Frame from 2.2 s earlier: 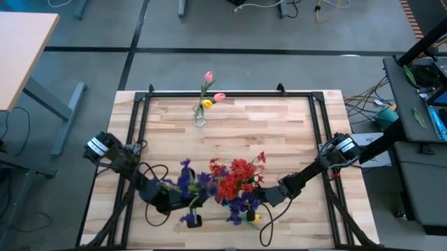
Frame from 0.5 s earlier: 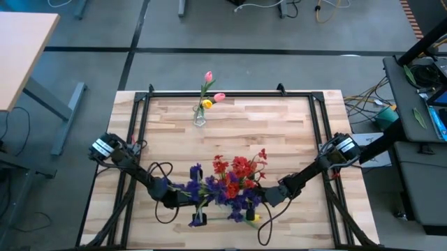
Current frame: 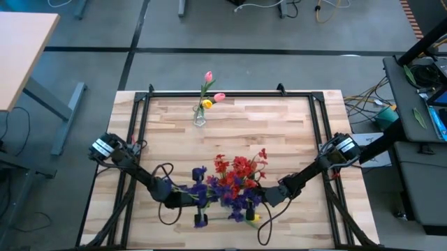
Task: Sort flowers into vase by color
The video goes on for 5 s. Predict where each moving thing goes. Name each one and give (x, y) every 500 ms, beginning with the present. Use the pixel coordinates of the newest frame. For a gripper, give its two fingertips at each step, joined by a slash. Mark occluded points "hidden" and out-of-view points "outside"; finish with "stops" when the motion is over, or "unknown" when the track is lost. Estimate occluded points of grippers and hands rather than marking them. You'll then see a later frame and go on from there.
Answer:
purple flower sprig: (205, 192) (203, 186) (201, 187) (208, 186) (211, 186) stops
robot's left gripper: (224, 194)/(224, 194) (224, 187)/(225, 191) (216, 186)/(219, 198) (217, 189)/(218, 194) (221, 192)/(221, 193) (224, 196)/(224, 196) (221, 188)/(223, 195) (217, 187)/(221, 199) (214, 193)/(217, 205) (214, 200)/(216, 212) (214, 216)/(215, 228)
robot's right gripper: (229, 198)/(229, 189) (229, 198)/(229, 189) (229, 198)/(229, 189) (229, 198)/(229, 189) (229, 198)/(229, 189) (229, 198)/(229, 189) (229, 199)/(230, 190) (229, 201)/(230, 188) (229, 202)/(230, 189) (233, 205)/(233, 191) (239, 208)/(239, 193)

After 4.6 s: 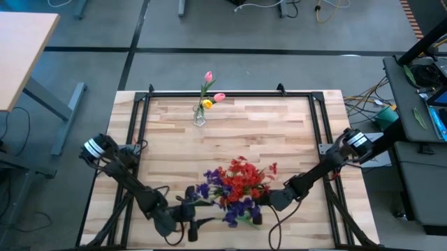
yellow tulip: (237, 219) (237, 219) (237, 219) (237, 219) (237, 218) (243, 228) (249, 237) (255, 245) (259, 249) (260, 248) (274, 249)
robot's left gripper: (214, 205)/(215, 217) (215, 218)/(216, 230) (222, 225)/(223, 236) (219, 215)/(220, 221) (218, 221)/(218, 221) (221, 234)/(221, 234) (226, 240)/(226, 240) (229, 241)/(229, 241) (235, 243)/(235, 243) (235, 243)/(235, 243) (230, 246)/outside
robot's right gripper: (235, 206)/(235, 192) (241, 208)/(241, 194) (259, 213)/(258, 198) (262, 216)/(261, 202) (263, 218)/(261, 203) (270, 224)/(268, 210) (262, 243)/(259, 228) (252, 249)/(249, 235) outside/(248, 242) (250, 250)/(250, 250) outside

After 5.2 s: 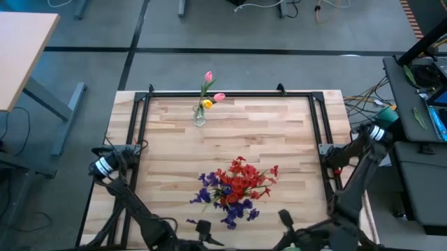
yellow tulip: (284, 250) (280, 194) (276, 138) (247, 114) (225, 106) (221, 106) (224, 99) (225, 98) (227, 97) (227, 97) (221, 96)
robot's left gripper: (224, 247)/outside outside (215, 226)/(211, 233) (201, 162)/(199, 169) (200, 117)/(200, 127) (216, 107)/(216, 121) (225, 101)/(225, 107) (224, 101)/(224, 106) (224, 93)/(225, 102) (230, 97)/(231, 102) (230, 99)/(230, 99)
robot's right gripper: outside (279, 215)/(278, 215) (260, 134)/(260, 134) (242, 108)/(242, 108) (219, 104)/(219, 104) (219, 105)/(219, 105) (221, 103)/(221, 102) (223, 103)/(223, 103) (226, 99)/(226, 99) (225, 99)/(225, 99) (225, 100)/(225, 93)

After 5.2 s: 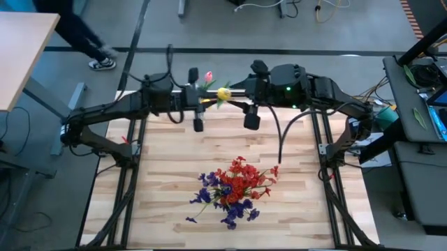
yellow tulip: (219, 96) (184, 87) (169, 77) (181, 78) (186, 79) (189, 79) (191, 81) (200, 79) (209, 78) stops
robot's left gripper: (225, 98)/(225, 98) (192, 90)/(192, 90) (183, 81)/(183, 81) (192, 84)/(192, 84) (195, 84)/(195, 84) (196, 85)/(196, 85) (198, 87)/(198, 87) (197, 87)/(198, 89) (195, 87)/(199, 91) (192, 77)/(195, 83) (198, 74)/(196, 80)
robot's right gripper: (227, 101)/(229, 89) (235, 105)/(237, 90) (234, 105)/(237, 91) (233, 107)/(236, 93) (233, 107)/(236, 93) (233, 107)/(236, 93) (233, 107)/(236, 92) (233, 107)/(236, 92) (233, 107)/(236, 92) (233, 107)/(236, 92) (232, 110)/(235, 96)

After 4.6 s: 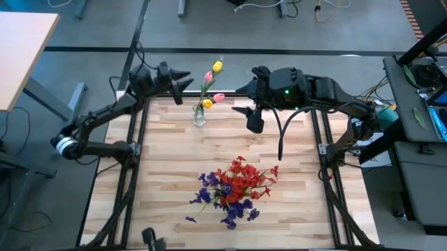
yellow tulip: (212, 77) (212, 77) (212, 77) (212, 77) (212, 77) (212, 78) (210, 77) (205, 78) (200, 83) (198, 89) (198, 93)
robot's left gripper: (190, 74)/(193, 80) (200, 73)/(198, 79) (203, 73)/(200, 79) (209, 75)/(206, 81) (213, 77)/(210, 83) (212, 81)/(211, 83) (211, 81)/(210, 81) (204, 78)/(204, 78) (197, 88)/(197, 88) (198, 92)/(197, 92) (197, 97)/(197, 97)

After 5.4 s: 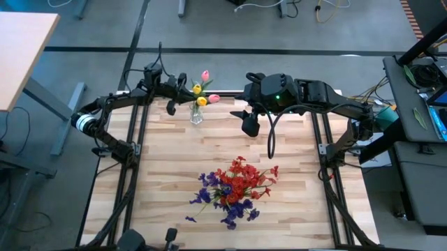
robot's left gripper: (197, 98)/(197, 99) (198, 95)/(196, 99) (195, 84)/(192, 90) (181, 85)/(179, 93) (179, 122)/(178, 131) (178, 177)/(176, 181) (181, 163)/(181, 163) (180, 157)/(180, 157) (183, 146)/(183, 146) (185, 146)/(185, 146) (187, 148)/(187, 148)
robot's right gripper: (231, 113)/(235, 100) (231, 113)/(235, 100) (234, 113)/(237, 99) (251, 126)/(252, 112) (277, 138)/(276, 124) (278, 155)/(275, 141) (274, 152)/(270, 139) (286, 154)/(281, 141) (291, 160)/(287, 147) (297, 162)/(292, 150) (291, 164)/(286, 152)

